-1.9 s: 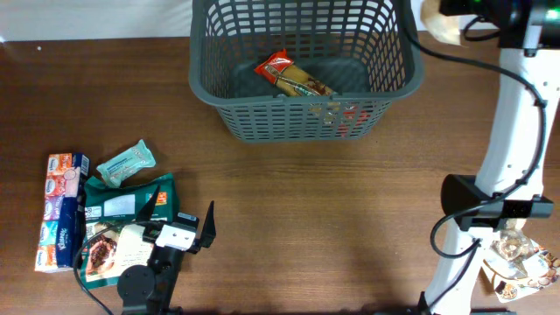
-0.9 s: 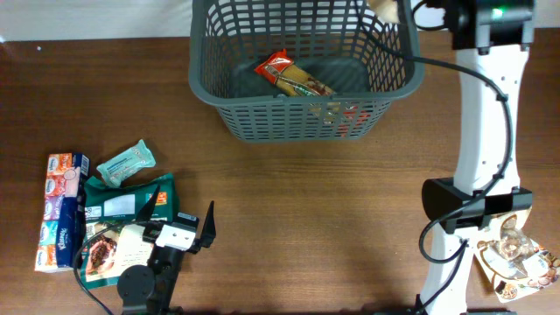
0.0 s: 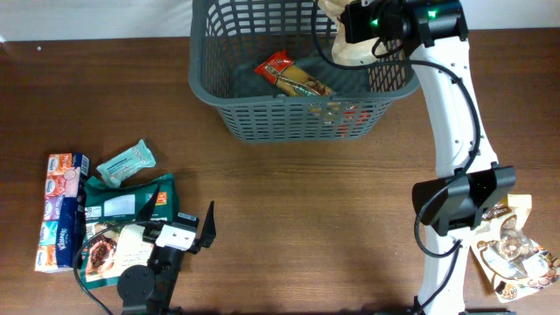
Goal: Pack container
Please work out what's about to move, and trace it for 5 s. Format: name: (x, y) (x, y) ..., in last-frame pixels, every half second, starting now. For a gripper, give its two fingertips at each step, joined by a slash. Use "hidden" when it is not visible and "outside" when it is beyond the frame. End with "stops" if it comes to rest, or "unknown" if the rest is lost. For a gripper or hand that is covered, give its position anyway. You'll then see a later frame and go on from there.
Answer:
plain beige pouch: (350, 31) (348, 33) (347, 35) (340, 51) (324, 88) stops
robot's right gripper: (342, 18)/(342, 18) (341, 27)/(341, 27) (341, 29)/(341, 29) (342, 40)/(342, 40) (335, 39)/(348, 35) (364, 7)/(389, 1) (476, 1)/(514, 1) (553, 33)/outside (548, 44)/outside (527, 100)/outside (547, 148)/outside

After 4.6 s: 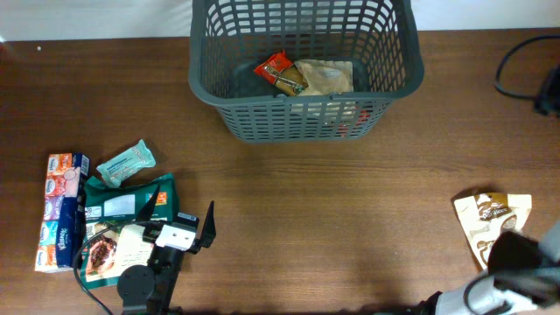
robot's right gripper: (538, 103)/outside (544, 156)/outside outside (548, 207)/outside (535, 216)/outside (553, 228)/outside (536, 222)/(556, 260) (529, 216)/(550, 253) (528, 228)/(547, 267) (515, 233)/(534, 273) (506, 235)/(525, 273)

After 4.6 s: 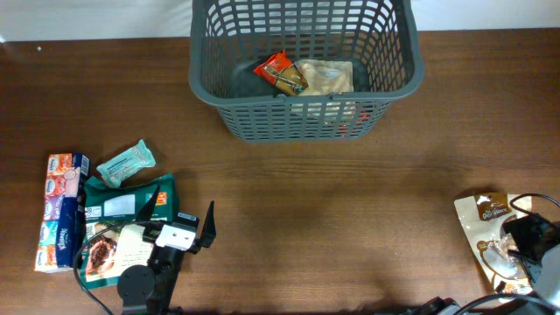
cream and brown printed snack bag: (506, 246) (508, 244) (509, 241) (505, 236) stops
robot's right gripper: (514, 233)/(533, 272) (507, 234)/(526, 273) (506, 227)/(529, 268) (502, 221)/(525, 261) (500, 223)/(520, 256) (496, 211)/(519, 248) (524, 192)/(549, 231) (535, 201)/(551, 244) (536, 207)/(540, 251) (511, 197)/(514, 238) (514, 197)/(514, 239)

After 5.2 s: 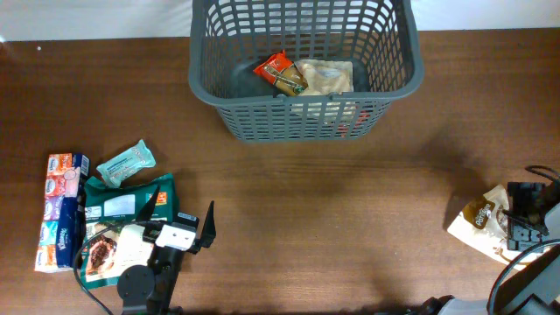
cream and brown printed snack bag: (506, 233) (506, 231) (506, 232) (506, 235) (510, 239) (522, 220) (536, 194) (526, 101) (488, 47) (446, 24) (415, 8)
robot's right gripper: (512, 199)/(512, 240) (509, 205)/(507, 246) (511, 215)/(508, 255) (511, 222)/(507, 262) (512, 243)/(512, 244) (513, 240)/(513, 240) (536, 187)/(536, 187) (533, 87)/(533, 87) (476, 40)/(476, 40) outside outside

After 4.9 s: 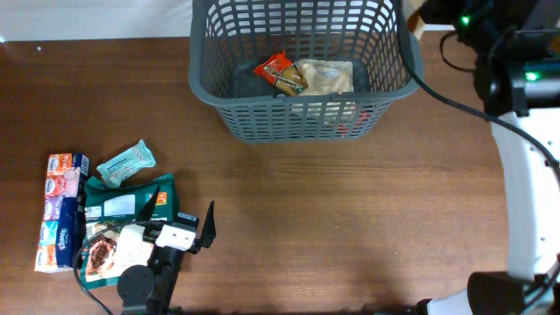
cream and brown printed snack bag: (420, 6) (396, 15) (371, 24) (369, 40) (366, 49) (352, 70) (348, 74) stops
robot's right gripper: outside outside (366, 10)/(366, 10) (367, 41)/(367, 41) (362, 45)/(365, 45) (356, 45)/(367, 46) (382, 14)/(402, 16) (520, 30)/(549, 40) outside outside (552, 107)/outside

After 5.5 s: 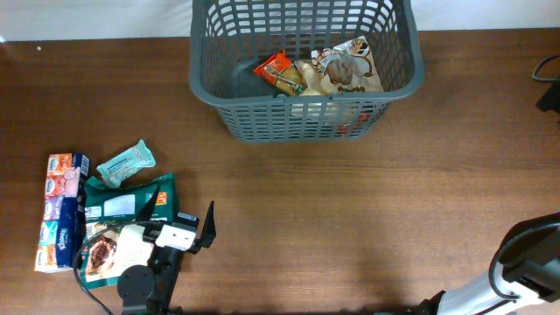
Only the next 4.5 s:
robot's left gripper: (164, 188)/(210, 202) (164, 188)/(210, 202) (162, 186)/(210, 199) (118, 188)/(186, 203) (130, 186)/(197, 210) (122, 167)/(185, 180) (104, 137)/(165, 140) (85, 150)/(147, 149) (58, 191)/(118, 167) (54, 226)/(106, 191)

